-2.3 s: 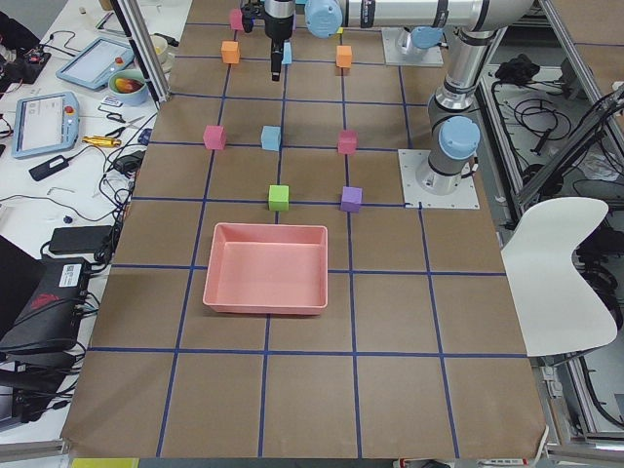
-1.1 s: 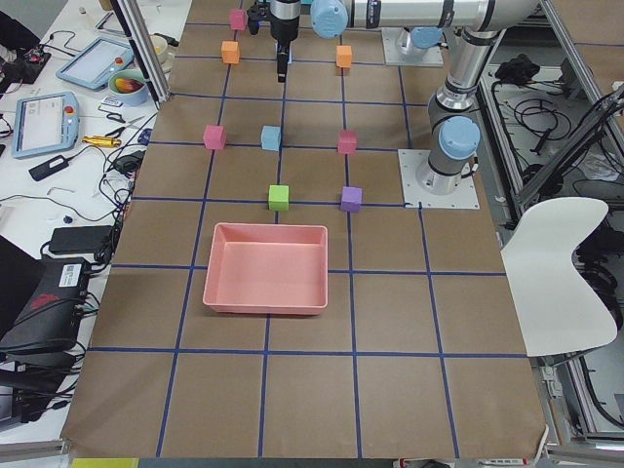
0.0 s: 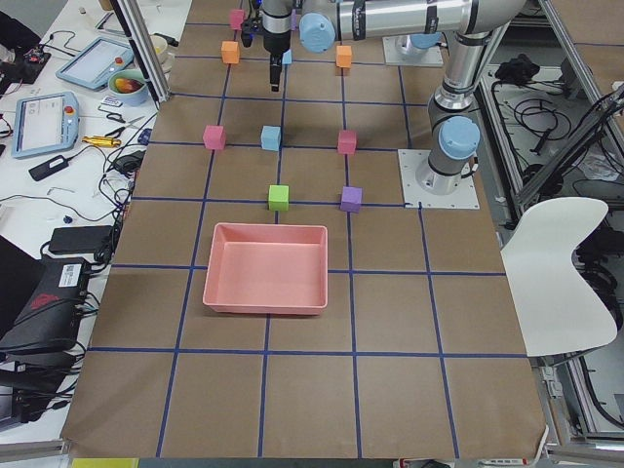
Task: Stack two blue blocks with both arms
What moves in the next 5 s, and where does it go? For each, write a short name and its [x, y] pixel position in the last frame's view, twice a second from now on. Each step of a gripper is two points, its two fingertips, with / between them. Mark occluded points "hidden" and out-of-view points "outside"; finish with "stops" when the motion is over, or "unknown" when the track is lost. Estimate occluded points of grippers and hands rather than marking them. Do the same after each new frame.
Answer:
light blue block: [271, 137] [271, 137] [271, 138] [270, 138] [269, 138] [267, 137] [267, 132] [269, 125] [282, 113] [297, 99] [312, 84]
light blue block: [284, 53] hidden hidden hidden [308, 68] hidden hidden [326, 96] stops
left gripper: [275, 91]/[275, 81] [266, 113]/[266, 102] [261, 130]/[261, 119] [264, 136]/[264, 127] [267, 143]/[267, 134] [265, 142]/[265, 134] [266, 137]/[266, 129] [268, 131]/[268, 122] [281, 119]/[281, 111] [297, 104]/[297, 96] [313, 89]/[313, 81]
right gripper: [284, 58]/[284, 49] [283, 56]/[283, 48] [285, 58]/[285, 50] [295, 64]/[295, 56] [305, 71]/[305, 63] [316, 82]/[316, 74] [323, 92]/[323, 83] [325, 99]/[325, 90] [319, 79]/[319, 70] outside outside

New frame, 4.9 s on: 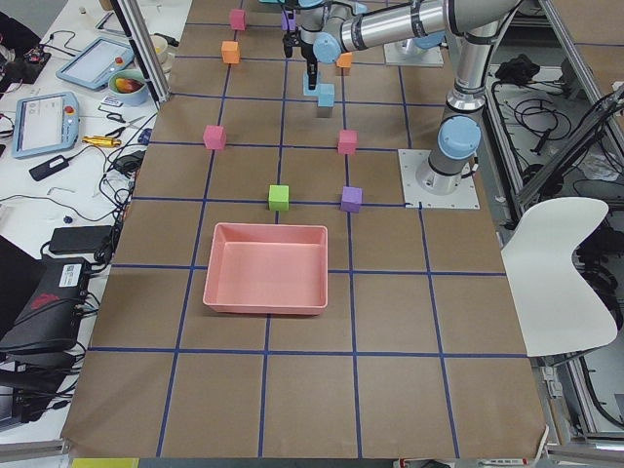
light blue block: [311, 85] [319, 81] [323, 80] stops
left gripper: [312, 90]/[312, 82] [320, 86]/[320, 78] [323, 86]/[323, 78] [325, 87]/[325, 79] [326, 89]/[326, 79] [325, 87]/[325, 77] [317, 82]/[317, 72] [299, 78]/[299, 68] [285, 74]/[285, 64] [278, 70]/[278, 60] [278, 71]/[278, 62]

